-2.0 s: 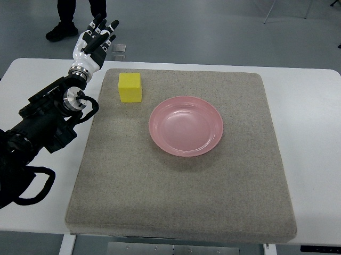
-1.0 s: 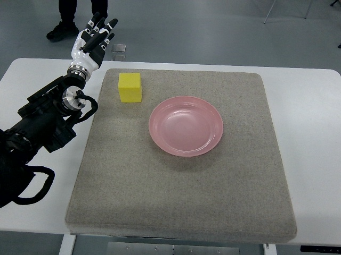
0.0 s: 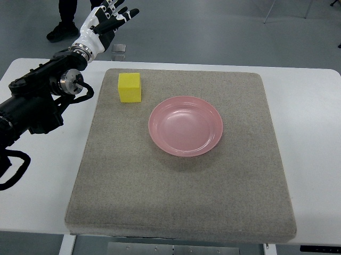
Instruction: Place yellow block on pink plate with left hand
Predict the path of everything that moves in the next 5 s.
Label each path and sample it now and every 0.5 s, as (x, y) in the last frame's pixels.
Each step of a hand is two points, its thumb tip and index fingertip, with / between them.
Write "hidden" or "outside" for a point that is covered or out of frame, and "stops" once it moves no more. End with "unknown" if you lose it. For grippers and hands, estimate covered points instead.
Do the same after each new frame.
yellow block: (130, 88) (130, 88) (130, 88) (130, 88) (130, 88) (130, 88) (129, 89) (130, 87) (138, 75) (151, 76) (171, 94)
black and white robot hand: (139, 10)/(115, 0) (140, 36)/(131, 4) (122, 64)/(135, 29) (118, 80)/(138, 45) (123, 88)/(141, 56) (127, 95)/(144, 67) (129, 97)/(142, 77) (132, 93)/(141, 78) (140, 82)/(150, 65) (152, 83)/(164, 66) (171, 102)/(186, 86)

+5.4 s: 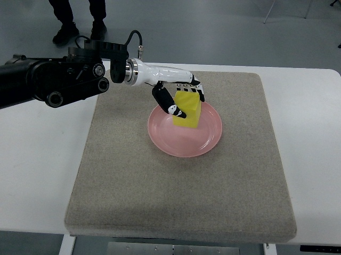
yellow block: (187, 109) (185, 112) (184, 115) (183, 118) (185, 119) (187, 121) stops
black and white robot hand: (185, 117)/(204, 101) (184, 120)/(202, 105) (182, 123)/(200, 108) (178, 122)/(195, 106) (162, 105)/(179, 85) (147, 88)/(162, 63) (131, 65)/(136, 38) (121, 52)/(113, 29) (115, 41)/(104, 23) (110, 29)/(98, 14) (105, 23)/(91, 7)

